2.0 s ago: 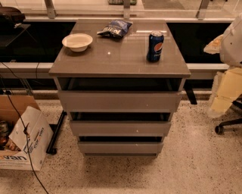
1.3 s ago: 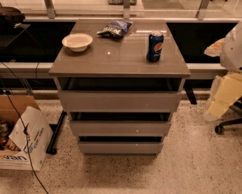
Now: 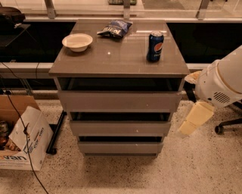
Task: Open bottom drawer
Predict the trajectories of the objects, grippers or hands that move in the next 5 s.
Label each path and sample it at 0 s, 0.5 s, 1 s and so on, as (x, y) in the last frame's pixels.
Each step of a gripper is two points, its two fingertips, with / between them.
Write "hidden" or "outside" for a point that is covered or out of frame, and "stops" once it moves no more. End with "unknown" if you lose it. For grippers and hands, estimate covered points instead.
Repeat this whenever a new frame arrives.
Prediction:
robot gripper with yellow fingers: (185, 78)/(179, 135) (178, 84)/(165, 137) (169, 92)/(152, 139) (162, 100)/(143, 141) (158, 108)/(139, 144) (157, 115)/(138, 148) (161, 120)/(141, 151) (163, 125)/(144, 153) (165, 129)/(146, 153) (166, 132)/(148, 152) (166, 132)/(147, 152)

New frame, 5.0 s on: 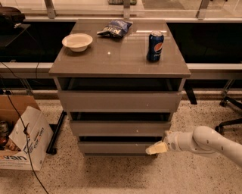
gray drawer: (121, 139) (121, 139) (121, 139) (121, 139) (121, 139) (121, 139) (121, 139) (121, 139) (121, 143) (120, 151) (120, 158)
robot gripper with yellow fingers: (166, 132)/(147, 152) (160, 138)/(141, 157) (157, 139)/(140, 160) (157, 139)/(139, 159) (156, 140)/(138, 159) (156, 140)/(138, 157) (155, 139)/(137, 153) (154, 140)/(139, 152) (154, 145)/(144, 153) (151, 154)/(143, 163) (152, 155)/(138, 170)

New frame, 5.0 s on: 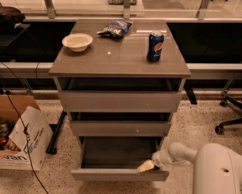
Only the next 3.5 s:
gray drawer: (120, 158) (120, 158) (120, 158) (120, 158) (120, 161) (120, 164) (120, 166) (120, 167)
robot gripper with yellow fingers: (152, 155)/(138, 170) (151, 157)/(138, 174) (150, 161)/(139, 179) (150, 165)/(141, 187) (150, 171)/(143, 192) (151, 175)/(143, 192) (151, 177)/(143, 192) (152, 179)/(143, 192)

